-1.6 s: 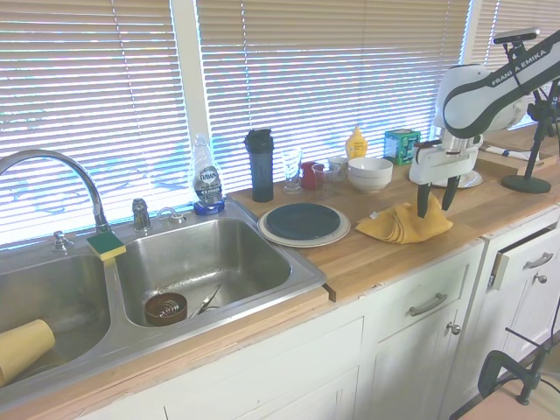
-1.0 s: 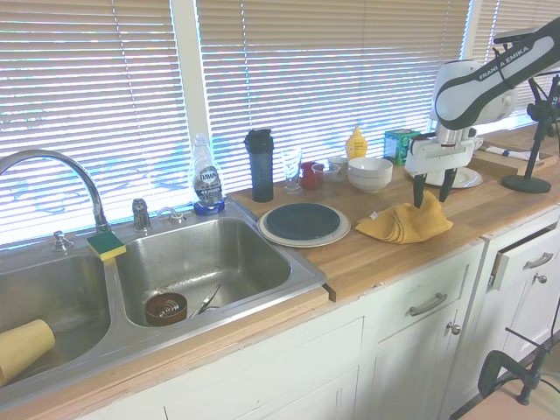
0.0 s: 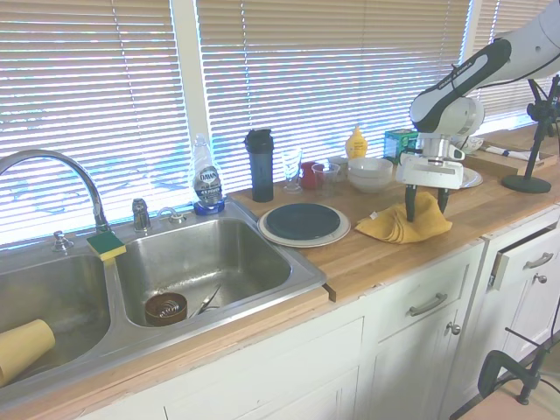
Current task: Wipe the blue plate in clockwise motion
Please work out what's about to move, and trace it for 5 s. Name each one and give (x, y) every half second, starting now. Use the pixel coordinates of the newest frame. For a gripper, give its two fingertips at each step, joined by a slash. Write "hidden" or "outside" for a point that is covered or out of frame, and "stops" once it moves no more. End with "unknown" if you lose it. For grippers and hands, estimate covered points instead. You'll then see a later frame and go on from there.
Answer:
yellow cloth: (407, 221) (405, 222) (402, 222) (401, 222) (401, 221) (398, 211) (383, 184) (362, 163) (322, 169) (302, 184) (311, 195)
robot gripper: (410, 221)/(439, 217) (411, 221)/(436, 217) (411, 221)/(432, 216) (412, 222)/(428, 216) (415, 219)/(424, 215) (408, 198)/(417, 194) (383, 159)/(392, 156) (354, 129)/(362, 126) (312, 135)/(319, 131) (292, 149)/(299, 145) (309, 166)/(315, 162)

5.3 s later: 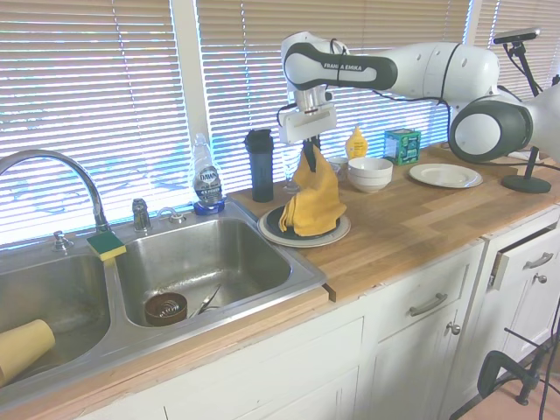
yellow cloth: (313, 199) (312, 207) (313, 215) (309, 224) (305, 233) (303, 226) (307, 217) (316, 222) (312, 231) (289, 236) (283, 232)
robot gripper: (313, 172)/(319, 168) (314, 191)/(320, 186) (318, 211)/(324, 206) (314, 218)/(321, 213) (311, 226)/(317, 221) (310, 216)/(316, 212) (317, 205)/(324, 200) (334, 215)/(341, 210) (334, 228)/(341, 222) (310, 230)/(317, 225) (303, 219)/(310, 214)

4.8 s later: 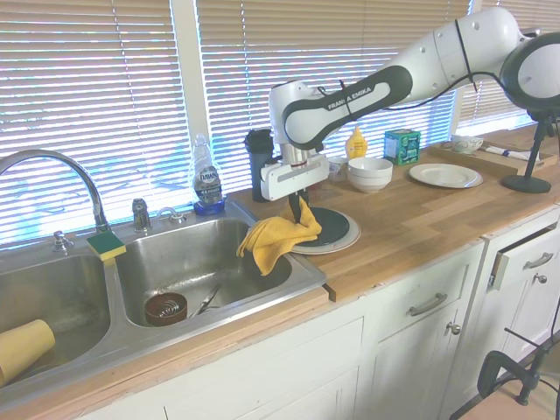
yellow cloth: (277, 235) (292, 228) (307, 221) (332, 200) (365, 170) (388, 172) (408, 180) (402, 171) (358, 146) (366, 187) (387, 209)
robot gripper: (297, 224)/(304, 219) (311, 213)/(318, 208) (324, 201)/(331, 197) (340, 174)/(349, 170) (359, 135)/(368, 132) (379, 137)/(387, 134) (399, 149)/(407, 145) (395, 138)/(404, 135) (357, 113)/(365, 110) (368, 173)/(375, 170) (397, 204)/(404, 199)

